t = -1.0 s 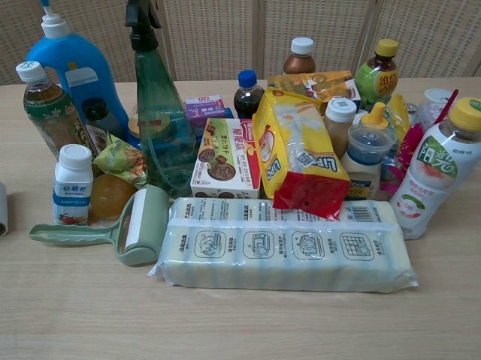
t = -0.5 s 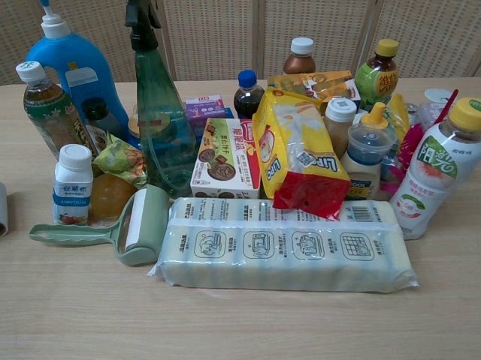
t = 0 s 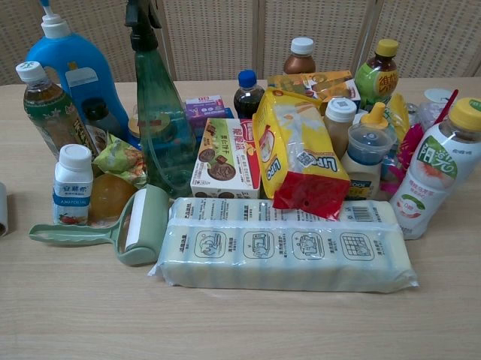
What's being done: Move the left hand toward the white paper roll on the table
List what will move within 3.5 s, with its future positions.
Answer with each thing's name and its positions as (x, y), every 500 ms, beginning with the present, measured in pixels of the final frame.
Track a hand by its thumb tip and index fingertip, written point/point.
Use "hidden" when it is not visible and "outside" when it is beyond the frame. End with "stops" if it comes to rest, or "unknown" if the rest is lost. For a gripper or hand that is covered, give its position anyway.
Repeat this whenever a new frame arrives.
white paper roll: (2, 210) (2, 210) (4, 210) (10, 206) (12, 205) (12, 177) hidden hidden
left hand: outside outside (19, 169)/(9, 162) (24, 177)/(19, 163) (13, 185)/(13, 173) outside outside outside

